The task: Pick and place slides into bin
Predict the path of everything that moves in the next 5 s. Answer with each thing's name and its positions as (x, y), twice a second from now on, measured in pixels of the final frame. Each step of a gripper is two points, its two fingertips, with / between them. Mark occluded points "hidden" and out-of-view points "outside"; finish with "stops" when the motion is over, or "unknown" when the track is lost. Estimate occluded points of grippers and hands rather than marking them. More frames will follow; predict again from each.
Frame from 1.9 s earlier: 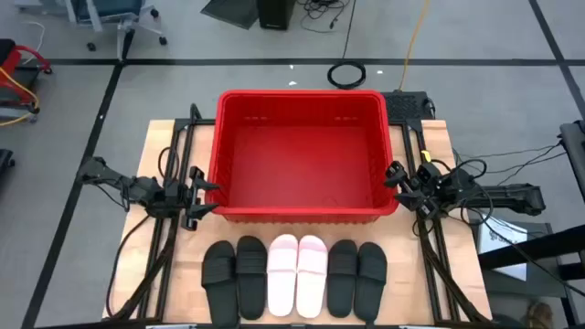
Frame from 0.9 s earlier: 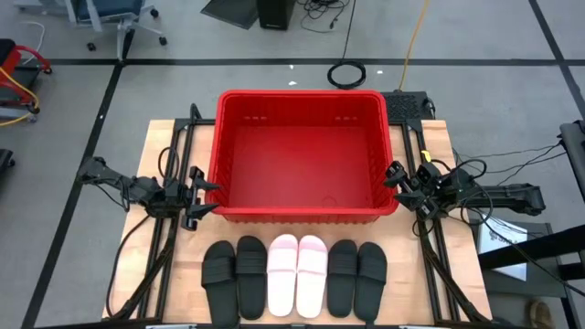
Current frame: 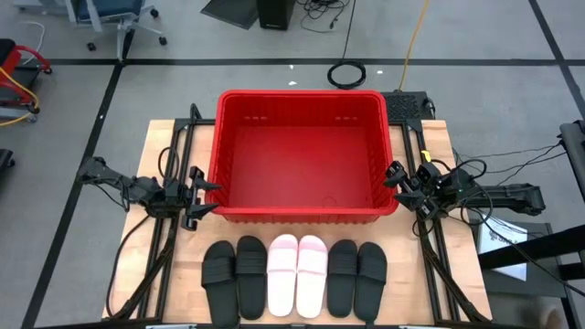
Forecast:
robot's left gripper: (221, 189)/(218, 205) (221, 189)/(218, 205) (221, 189)/(218, 205) (221, 189)/(218, 205) (221, 189)/(218, 205) (221, 189)/(218, 205) (221, 189)/(218, 205) (216, 185)/(211, 200) (218, 186)/(213, 201) (214, 178)/(210, 192) (200, 156)/(201, 169)
robot's right gripper: (392, 197)/(383, 186) (392, 197)/(383, 186) (392, 197)/(383, 186) (392, 197)/(383, 186) (392, 197)/(383, 186) (392, 197)/(383, 186) (392, 197)/(383, 186) (392, 197)/(383, 186) (391, 197)/(383, 185) (388, 177)/(384, 166) (387, 160)/(387, 150)

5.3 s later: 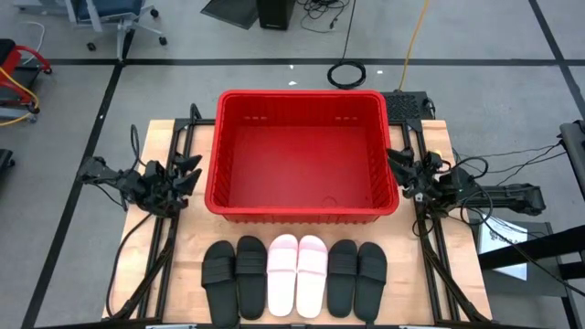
robot's left gripper: (200, 157)/(199, 170) (193, 176)/(185, 193) (193, 217)/(179, 236) (194, 249)/(179, 269) (220, 257)/(214, 281) (219, 252)/(222, 275) (216, 255)/(222, 277) (223, 264)/(225, 288) (226, 263)/(229, 287) stops
robot's right gripper: (387, 162)/(385, 153) (422, 191)/(411, 177) (432, 214)/(418, 198) (418, 258)/(404, 241) (383, 281)/(375, 261) (355, 280)/(359, 261) (365, 292)/(372, 274) outside (344, 320)/(341, 302) (345, 303)/(344, 287) (352, 301)/(353, 286)

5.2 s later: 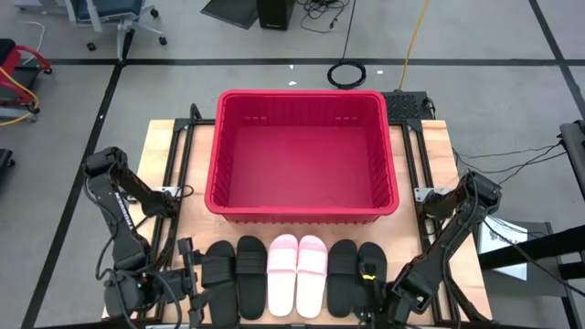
robot's right gripper: (351, 317)/(349, 300) (348, 308)/(347, 292) (358, 286)/(360, 272) (364, 290)/(367, 276) (362, 298)/(365, 283) (355, 317)/(354, 302) (360, 299)/(361, 284) (366, 281)/(368, 268) (376, 262)/(379, 251) (374, 263)/(376, 255) (373, 260)/(373, 259)

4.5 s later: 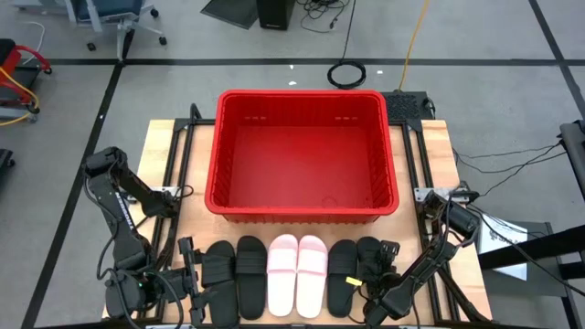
black slide sandal: (368, 276) (368, 277) (368, 281) (369, 287) (351, 279) (341, 219) (344, 162) (351, 146) stops
robot's left gripper: (229, 259)/(233, 283) (229, 259)/(233, 283) (229, 259)/(233, 282) (234, 234)/(243, 254) (233, 188)/(241, 208) (222, 144)/(231, 162) (229, 115)/(237, 133) (248, 104)/(255, 119) (257, 101)/(264, 116) (259, 104)/(264, 119) (261, 109)/(266, 125)
robot's right gripper: (374, 263)/(376, 255) (373, 260)/(373, 259) (377, 260)/(377, 260) (371, 266)/(371, 266) (333, 271)/(333, 270) (330, 194)/(330, 194) (343, 134)/(343, 133) (353, 126)/(353, 126) (349, 125)/(349, 125) (352, 131)/(352, 131) (354, 132)/(354, 130)

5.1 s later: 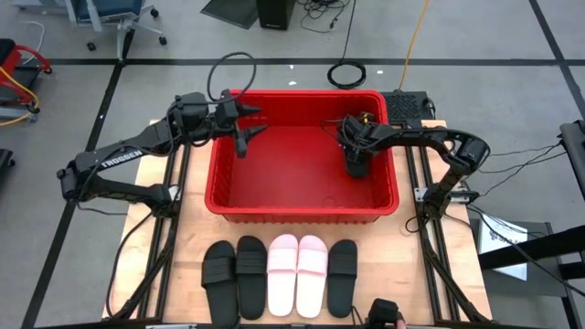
robot's left gripper: (262, 110)/(267, 126) (263, 113)/(268, 129) (263, 114)/(268, 130) (260, 116)/(264, 133) (255, 142)/(255, 161) (253, 190)/(249, 211) (254, 240)/(249, 263) (244, 257)/(241, 282) (246, 263)/(242, 287) (237, 276)/(231, 300) (235, 278)/(229, 303)
robot's right gripper: (354, 133)/(355, 129) (354, 139)/(358, 128) (352, 145)/(356, 133) (347, 145)/(352, 132) (339, 150)/(345, 136) (330, 194)/(333, 176) (330, 251)/(327, 231) (335, 298)/(329, 277) outside/(326, 327) outside/(318, 317) (331, 300)/(331, 284)

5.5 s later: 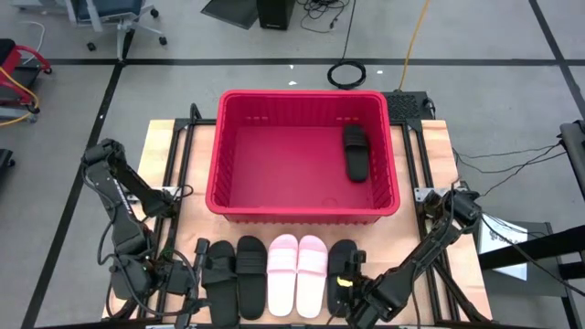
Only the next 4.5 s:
black slide sandal: (342, 278) (342, 277) (343, 275) (344, 275) (345, 278) (346, 286) (346, 288) (340, 272) (334, 240) (331, 203)
robot's left gripper: (235, 278)/(229, 303) (235, 278)/(229, 303) (235, 278)/(229, 303) (235, 278)/(229, 303) (235, 278)/(229, 302) (235, 278)/(230, 302) (242, 258)/(240, 282) (248, 226)/(250, 249) (240, 186)/(244, 208) (238, 157)/(244, 177)
robot's right gripper: (335, 284)/(337, 269) (341, 268)/(344, 255) (340, 263)/(342, 257) (340, 261)/(340, 260) (341, 262)/(341, 262) (343, 267)/(343, 267) (335, 269)/(335, 268) (328, 256)/(328, 255) (319, 219)/(319, 218) (321, 179)/(321, 178)

